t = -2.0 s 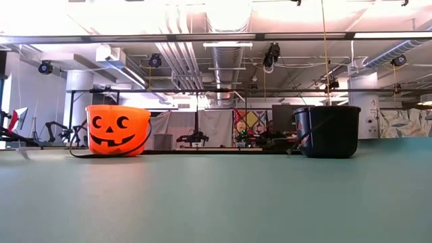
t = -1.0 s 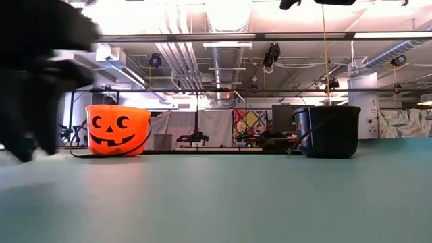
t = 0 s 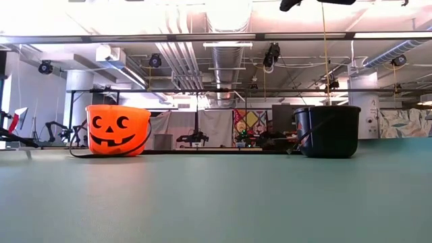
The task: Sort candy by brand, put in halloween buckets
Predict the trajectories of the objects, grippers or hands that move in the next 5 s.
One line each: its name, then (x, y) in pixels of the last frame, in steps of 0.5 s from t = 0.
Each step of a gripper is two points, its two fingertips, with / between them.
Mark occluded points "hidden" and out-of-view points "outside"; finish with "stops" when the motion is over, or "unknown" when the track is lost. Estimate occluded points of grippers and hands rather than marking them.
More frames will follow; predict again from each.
silver wrapped candy bar: hidden hidden hidden (88, 165) (95, 165) (95, 165) (95, 165) (101, 165) (103, 163) (93, 145) (117, 80)
orange pumpkin bucket: (117, 130) (119, 130) (121, 130) (121, 130) (121, 130) (121, 130) (121, 130) (128, 130) (130, 130) (126, 130) (126, 130)
black bucket: (328, 132) (329, 132) (331, 132) (331, 132) (331, 132) (331, 132) (331, 132) (337, 132) (339, 132) (335, 132) (334, 132)
robot's left gripper: outside outside outside (105, 75)/(104, 75) (136, 76)/(136, 72) (109, 113)/(115, 102) (99, 164)/(113, 163) (109, 175)/(126, 176) (111, 176)/(119, 177) (99, 161)/(105, 163) (128, 77)/(134, 77)
robot's right gripper: outside/(285, 10) outside outside outside outside outside outside outside outside outside outside

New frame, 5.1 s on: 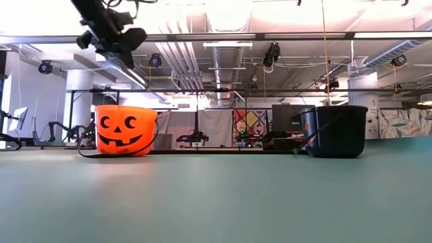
silver wrapped candy bar: (124, 65) (121, 97) hidden hidden hidden hidden hidden hidden hidden hidden hidden
silver and blue candy bar: hidden hidden hidden hidden hidden hidden hidden (188, 168) (197, 168) (206, 166) (200, 166)
robot's left gripper: (127, 68)/(133, 68) (121, 117)/(127, 117) (129, 109)/(142, 106) (99, 52)/(95, 30) outside outside (53, 170)/(37, 169) (194, 127)/(199, 116) (203, 158)/(210, 156) (216, 179)/(229, 182) (216, 139)/(232, 138)

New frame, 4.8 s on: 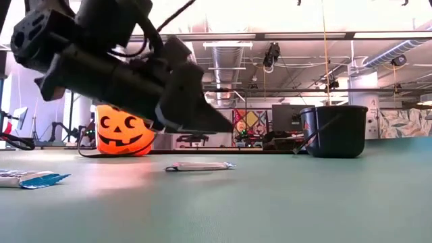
silver and blue candy bar: (200, 166) hidden (216, 166) (192, 119) (153, 80) (128, 91) hidden hidden hidden hidden hidden
white and blue Hershey's bar: (26, 180) (28, 180) (30, 180) (30, 180) (30, 180) (30, 180) (30, 180) (30, 180) (30, 180) (36, 178) (49, 177)
robot's left gripper: (217, 133)/(232, 132) (206, 180)/(224, 184) (219, 188)/(229, 192) (223, 136)/(227, 138) (160, 78)/(164, 79) (119, 109)/(126, 109) (134, 83)/(146, 80) (119, 22)/(98, 3) (72, 69)/(42, 44) (54, 156)/(5, 157) (60, 199)/(29, 212)

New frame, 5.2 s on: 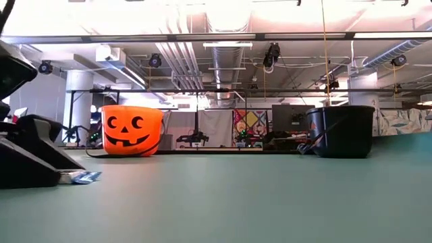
white and blue Hershey's bar: (55, 177) (66, 178) (62, 174) (127, 83) (134, 81) (131, 107) hidden hidden hidden hidden hidden
orange pumpkin bucket: (132, 130) (133, 130) (133, 130) (133, 130) (133, 130) (133, 130) (133, 130) (133, 130) (123, 130) (115, 130) (114, 130)
black bucket: (341, 132) (342, 132) (342, 132) (342, 132) (342, 132) (342, 132) (342, 132) (342, 132) (332, 132) (324, 132) (322, 132)
robot's left gripper: (74, 200)/(53, 211) (83, 204)/(66, 216) (89, 174)/(79, 180) (150, 84)/(153, 84) (139, 77)/(144, 77) (133, 116)/(139, 116) (122, 105)/(136, 99) (111, 25)/outside outside outside outside
robot's right gripper: outside outside outside outside outside outside (221, 2)/(223, 15) (256, 128)/(257, 128) (235, 166)/(236, 165) (198, 137)/(200, 137) (173, 34)/(175, 37)

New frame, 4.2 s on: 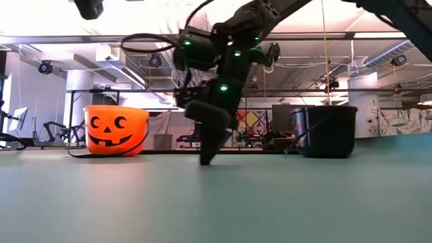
robot's left gripper: outside outside outside (120, 21)/outside (119, 26)/(108, 7) (121, 33)/(107, 15) (118, 36)/(97, 19) (127, 32)/(110, 15) (131, 39)/(117, 25) (127, 67)/(114, 56) (117, 68)/(108, 58)
robot's right gripper: (215, 166)/(217, 165) (190, 101)/(192, 102) (186, 32)/(188, 36) (201, 38)/(203, 42) (218, 16)/(219, 21) (288, 11)/(284, 18) (324, 25)/(321, 29) (351, 17)/(346, 22) (356, 12)/(352, 16) (353, 22)/(347, 26) (355, 20)/(350, 23)

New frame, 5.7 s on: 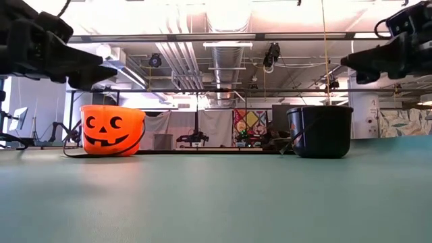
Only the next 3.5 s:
robot's left gripper: (116, 73)/(103, 63) (117, 80)/(104, 69) stops
robot's right gripper: (350, 61)/(346, 63) (347, 77)/(344, 82) stops

